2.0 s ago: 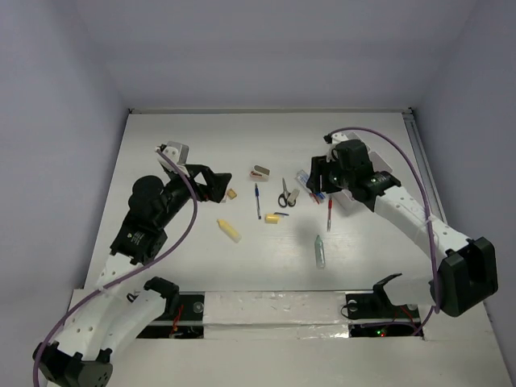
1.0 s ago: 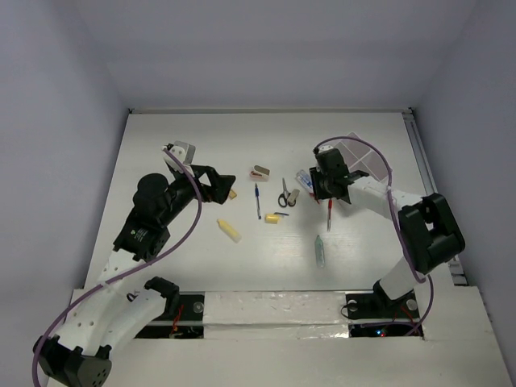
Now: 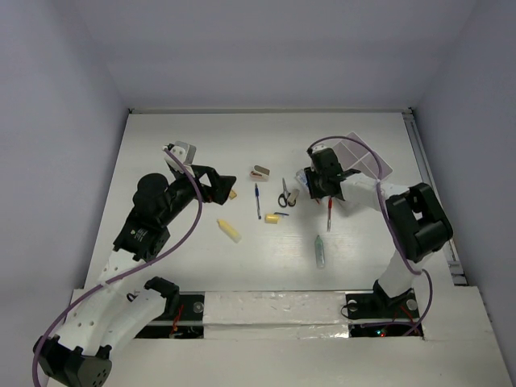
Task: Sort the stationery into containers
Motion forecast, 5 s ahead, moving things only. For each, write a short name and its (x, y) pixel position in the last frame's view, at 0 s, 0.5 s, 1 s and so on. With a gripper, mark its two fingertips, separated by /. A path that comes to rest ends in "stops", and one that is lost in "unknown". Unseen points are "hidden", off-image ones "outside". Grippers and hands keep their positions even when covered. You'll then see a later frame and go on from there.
clear spray bottle with blue cap: (310, 185) (311, 183) (298, 181) (275, 177) (267, 192) (264, 191) (262, 189) (254, 175) (249, 176) (245, 175) (244, 175)
robot's left gripper: (208, 167)/(235, 177) (208, 167)/(235, 177) (209, 167)/(236, 176) (236, 175)/(255, 175) (250, 176)/(263, 171) (256, 174)/(262, 172) (254, 172)/(258, 171) (241, 156)/(244, 155) (230, 159)/(231, 158) (228, 159)/(228, 159) (227, 160)/(227, 160)
robot's right gripper: (312, 192)/(320, 190) (312, 192)/(317, 190) (307, 184)/(312, 183) (279, 191)/(283, 189) (269, 203)/(273, 199) (269, 203)/(272, 200) (267, 201)/(270, 197) (255, 198)/(268, 183) (246, 196)/(249, 183) (244, 180)/(245, 172) (240, 174)/(241, 170)

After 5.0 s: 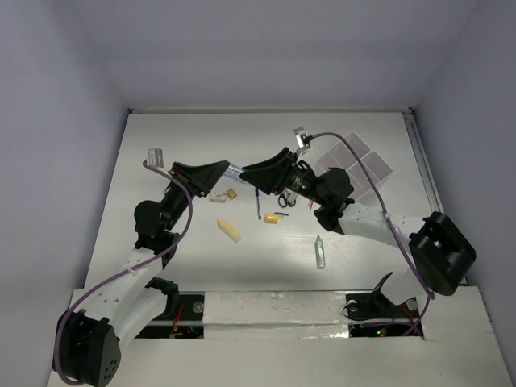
clear spray bottle with blue cap: (244, 175) (243, 175) (243, 177) (261, 217) (261, 229) (259, 224) (259, 217) (249, 205) (247, 197) (252, 191) (258, 184)
robot's left gripper: (227, 160)/(227, 160) (226, 160)/(227, 160) (235, 169)/(238, 169) (242, 207)/(247, 215) (248, 229)/(249, 239) (250, 237)/(252, 242) (249, 231)/(251, 235) (237, 214)/(241, 218) (238, 213)/(241, 216) (238, 211)/(242, 215) (227, 204)/(240, 211)
robot's right gripper: (240, 174)/(241, 170) (239, 177)/(239, 172) (240, 180)/(242, 176) (265, 224)/(265, 219) (262, 232)/(262, 229) (257, 234)/(257, 231) (252, 231)/(253, 220) (262, 228)/(265, 212) (237, 212)/(245, 198) (236, 199)/(242, 191) (248, 183)/(253, 180)

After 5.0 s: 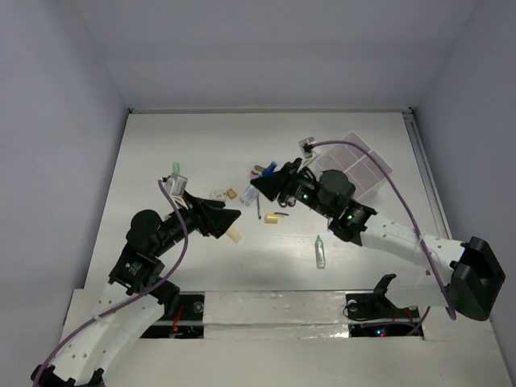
clear spray bottle with blue cap: (258, 184) (345, 130) hidden hidden hidden hidden hidden (353, 147) stops
robot's left gripper: (225, 202)/(239, 210) (203, 195)/(228, 204) stops
robot's right gripper: (252, 178)/(258, 175) (347, 117)/(357, 119) (353, 123)/(363, 124) (357, 121)/(367, 122) (354, 128)/(364, 129) (349, 129)/(370, 130) (332, 115)/(341, 114) (267, 171)/(281, 160) (252, 177)/(262, 166) (260, 169)/(265, 164) (324, 127)/(331, 124)

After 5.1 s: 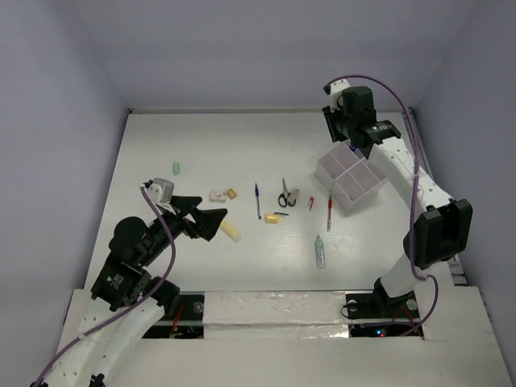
robot's left gripper: (202, 197)/(227, 208) (201, 197)/(226, 209) (202, 198)/(226, 210) (203, 198)/(227, 210) (203, 198)/(227, 210) (174, 194)/(201, 201) (155, 188)/(184, 195) (157, 189)/(186, 196) (170, 196)/(199, 201) (178, 196)/(205, 205) (179, 197)/(205, 207)
robot's right gripper: (330, 130)/(337, 127) (332, 151)/(339, 148) (336, 154)/(343, 150) (339, 152)/(347, 148) (332, 152)/(344, 145) (243, 183)/(250, 172) (211, 202)/(217, 190) (215, 201)/(218, 195) (225, 187)/(230, 182) (337, 151)/(345, 149) (342, 161)/(350, 159)

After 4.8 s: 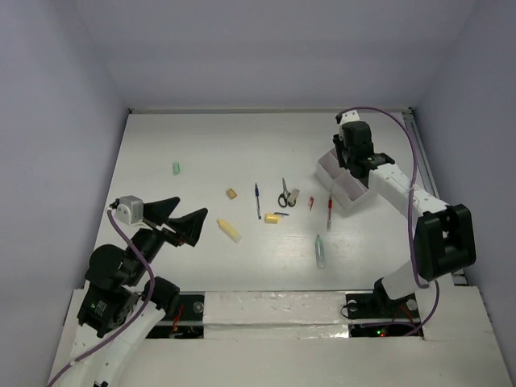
black-handled scissors: (286, 194) (286, 194) (286, 194) hidden hidden hidden hidden hidden (280, 180) (271, 193) (262, 203)
robot's left gripper: (179, 196)/(206, 207) (179, 197)/(205, 208) (179, 197)/(206, 209) (179, 197)/(206, 209) (180, 197)/(206, 209) (180, 197)/(207, 209) (180, 197)/(207, 209) (190, 196)/(216, 207) (203, 195)/(227, 200) (221, 194)/(239, 194) (235, 188)/(250, 186)
robot's right gripper: (345, 155)/(352, 153) (343, 157)/(350, 155) (340, 153)/(353, 148) (305, 168)/(305, 168) (279, 210)/(286, 207) (277, 205)/(282, 203) (277, 201)/(277, 201) (278, 193)/(278, 193) (281, 191)/(281, 191) (275, 195)/(275, 195) (259, 220)/(259, 220)

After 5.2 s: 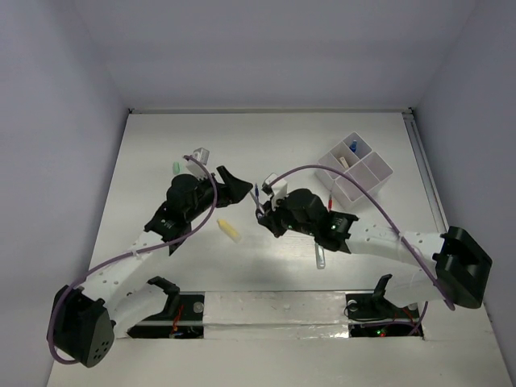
black-handled scissors: (260, 206) (256, 200) (253, 196) (249, 192) (243, 187) (253, 193) (265, 209) (266, 213) (269, 206) (303, 176) (340, 153)
robot's left gripper: (236, 187)/(251, 184) (245, 189)/(254, 187) (250, 186)/(251, 186) (241, 177)/(242, 177) (231, 174)/(232, 174) (246, 177)/(247, 177) (265, 197)/(265, 197) (265, 201)/(266, 201) (263, 198)/(265, 203) (217, 178)/(239, 196) (208, 190)/(233, 206)
robot's right gripper: (258, 220)/(258, 220) (252, 216)/(252, 216) (252, 213)/(252, 213) (250, 217)/(264, 202) (244, 224)/(259, 207) (260, 216)/(276, 197) (268, 211)/(281, 191) (263, 215)/(269, 203) (262, 209)/(262, 209) (308, 167)/(308, 167) (333, 152)/(333, 152)

